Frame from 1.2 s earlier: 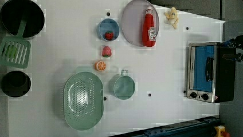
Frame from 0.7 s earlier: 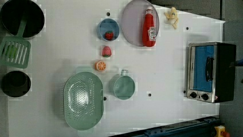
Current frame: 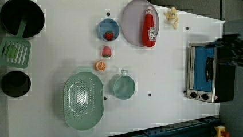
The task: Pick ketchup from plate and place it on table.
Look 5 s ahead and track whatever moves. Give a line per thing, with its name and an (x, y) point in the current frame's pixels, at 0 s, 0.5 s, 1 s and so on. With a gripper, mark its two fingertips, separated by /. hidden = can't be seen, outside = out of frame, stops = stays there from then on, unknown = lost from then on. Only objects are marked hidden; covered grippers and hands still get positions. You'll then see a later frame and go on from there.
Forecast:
red ketchup bottle: (149, 28) (149, 28) (149, 28) (149, 28) (149, 27) (151, 23) (160, 20) (179, 19) (201, 30) (192, 58) (171, 65)
black robot gripper: (205, 47)/(218, 50) (184, 41)/(197, 44) (164, 35)/(176, 38) (149, 34)/(160, 37) (141, 36)/(150, 38) (142, 33)/(150, 35) (151, 30)/(159, 32) (170, 29)/(179, 31) (189, 38)/(199, 41) (181, 64)/(190, 68) (162, 70)/(171, 73)

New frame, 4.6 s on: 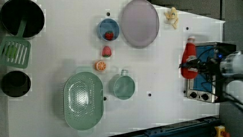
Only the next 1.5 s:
red ketchup bottle: (189, 59) (169, 65) (162, 68) (158, 69)
black robot gripper: (179, 66)/(188, 69) (161, 70)/(169, 73) (171, 64)/(182, 71) (177, 61)/(189, 70)

